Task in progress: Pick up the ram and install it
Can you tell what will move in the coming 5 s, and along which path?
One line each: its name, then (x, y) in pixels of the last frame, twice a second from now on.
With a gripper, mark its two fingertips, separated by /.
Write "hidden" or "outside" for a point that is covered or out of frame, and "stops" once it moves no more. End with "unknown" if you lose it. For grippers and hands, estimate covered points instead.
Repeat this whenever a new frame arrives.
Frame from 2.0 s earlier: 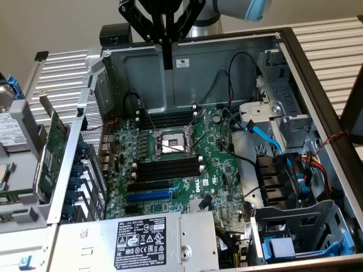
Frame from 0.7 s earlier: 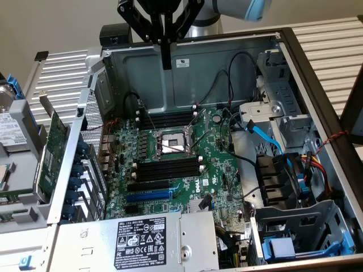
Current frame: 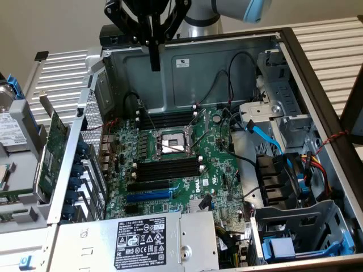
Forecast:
black two-finger gripper: (154, 71)/(158, 70) (141, 72)/(146, 72) (129, 74)/(133, 73) (115, 75)/(120, 75) (102, 77)/(107, 76) (89, 78)/(94, 78) (75, 80)/(79, 79) (61, 82)/(66, 81) (47, 84)/(52, 83) outside outside

